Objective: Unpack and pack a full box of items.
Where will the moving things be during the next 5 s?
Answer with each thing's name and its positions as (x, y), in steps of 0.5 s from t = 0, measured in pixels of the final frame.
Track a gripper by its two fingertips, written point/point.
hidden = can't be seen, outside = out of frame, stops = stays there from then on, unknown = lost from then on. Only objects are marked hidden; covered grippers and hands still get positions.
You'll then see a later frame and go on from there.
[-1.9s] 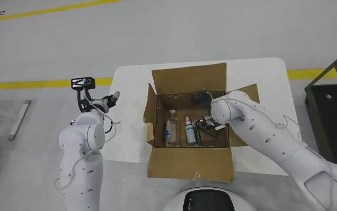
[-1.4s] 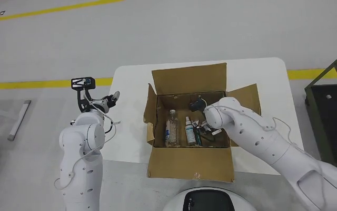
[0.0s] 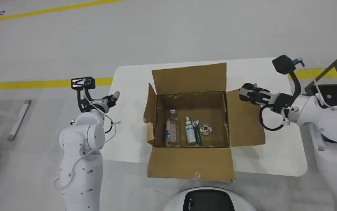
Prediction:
robot's right gripper: (238, 90)/(238, 90) (254, 80)/(254, 80) (249, 80)/(260, 80) (248, 78)/(268, 76) (256, 69)/(288, 62) (264, 64)/(276, 61) (277, 64)/(277, 63) (280, 82)/(281, 82) (256, 95)/(256, 94) (233, 98)/(234, 98) (222, 109)/(222, 108)

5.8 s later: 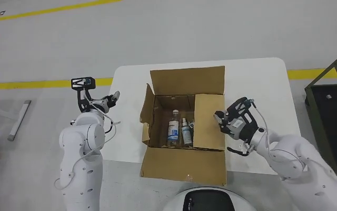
brown cardboard box: (186, 123) (186, 123) (186, 123) (186, 123) (186, 123) (186, 123) (186, 123) (186, 123) (186, 123) (187, 121) (194, 111)
white spray bottle: (186, 133) (186, 133) (186, 133) (186, 133) (186, 133) (186, 133) (186, 133) (186, 133) (186, 133) (188, 131) (193, 120)
robot's left gripper: (88, 97)/(121, 94) (124, 100)/(137, 104) (133, 104)/(133, 104) (158, 108)/(158, 109) (173, 116)/(174, 116) (169, 112)/(172, 116) (148, 95)/(174, 118) (132, 92)/(162, 110) stops
robot's right gripper: (213, 116)/(213, 116) (239, 89)/(239, 89) (239, 89)/(239, 89) (239, 89)/(239, 89) (239, 89)/(239, 89) (241, 87)/(241, 87) (237, 75)/(239, 75) (223, 75)/(231, 77) (212, 83)/(226, 84) (213, 80)/(215, 80) (227, 64)/(227, 64)

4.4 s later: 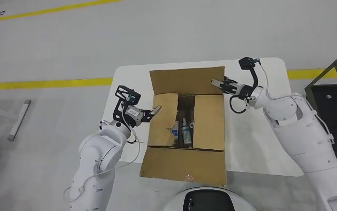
brown cardboard box: (186, 123) (193, 112) (198, 105) (198, 104) (198, 104) (198, 105) (197, 110) (197, 113) stops
white spray bottle: (186, 133) (192, 122) (195, 114) stops
green tube: (193, 135) hidden (202, 118) stops
robot's left gripper: (132, 92)/(162, 109) (132, 92)/(162, 109) (132, 92)/(162, 109) (132, 92)/(162, 109) (132, 92)/(162, 109) (132, 92)/(162, 109) (132, 92)/(162, 109) (132, 92)/(162, 109) (133, 94)/(162, 113) (111, 106)/(139, 122) (132, 120)/(156, 140)
robot's right gripper: (210, 82)/(217, 81) (224, 68)/(224, 68) (226, 60)/(235, 60) (240, 55)/(253, 51) (254, 40)/(260, 46) (232, 47)/(233, 47) (231, 61)/(231, 61) (221, 86)/(221, 86) (220, 87)/(220, 87) (222, 84)/(222, 84) (224, 80)/(224, 80)

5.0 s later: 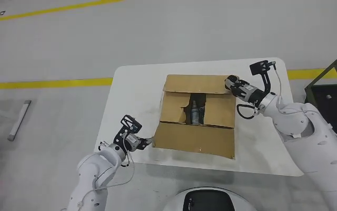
brown cardboard box: (197, 113) (204, 107) (205, 104) stops
robot's left gripper: (132, 120)/(156, 140) (152, 111)/(175, 137) (150, 96)/(176, 119) (151, 96)/(175, 116) (147, 96)/(172, 115) (143, 96)/(169, 115) (137, 101)/(163, 119) (147, 106)/(169, 124) (144, 98)/(168, 115) (142, 94)/(168, 108) (135, 85)/(164, 96)
robot's right gripper: (224, 80)/(224, 80) (226, 80)/(226, 80) (242, 56)/(242, 56) (219, 82)/(220, 82) (212, 90)/(212, 90) (210, 92)/(210, 92) stops

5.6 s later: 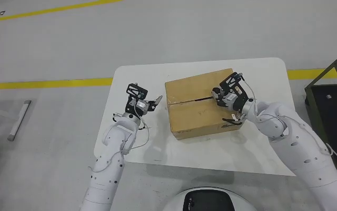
robot's left gripper: (135, 85)/(163, 99) (135, 98)/(162, 113) (142, 100)/(165, 119) (149, 96)/(174, 114) (141, 96)/(168, 111) (139, 104)/(163, 121) (148, 94)/(171, 111) (141, 90)/(168, 103) (138, 84)/(168, 96) (147, 76)/(178, 89) (163, 75)/(192, 93)
robot's right gripper: (211, 92)/(211, 92) (210, 93)/(210, 93) (211, 93)/(211, 93) (209, 94)/(209, 93) (208, 94)/(208, 94) (208, 94)/(208, 94) (208, 94)/(209, 94) (206, 93)/(206, 93) (207, 93)/(207, 92) (209, 90)/(209, 89) (219, 75)/(220, 75)

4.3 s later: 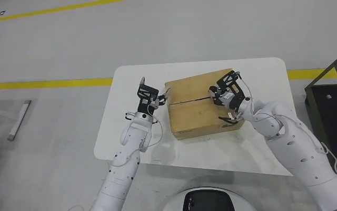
robot's left gripper: (142, 78)/(172, 90) (157, 74)/(186, 91) (162, 70)/(193, 90) (125, 87)/(158, 98) (124, 94)/(156, 105) (142, 107)/(168, 121) (148, 100)/(175, 110) (145, 96)/(173, 102) (148, 93)/(176, 97) (150, 84)/(179, 90) (150, 82)/(180, 88)
robot's right gripper: (207, 91)/(208, 91) (213, 83)/(213, 83) (230, 68)/(236, 66) (223, 75)/(232, 71) (218, 81)/(229, 75) (215, 83)/(225, 78) (214, 82)/(224, 77) (210, 88)/(216, 84) (208, 90)/(214, 87) (208, 90)/(214, 86) (211, 83)/(213, 81)

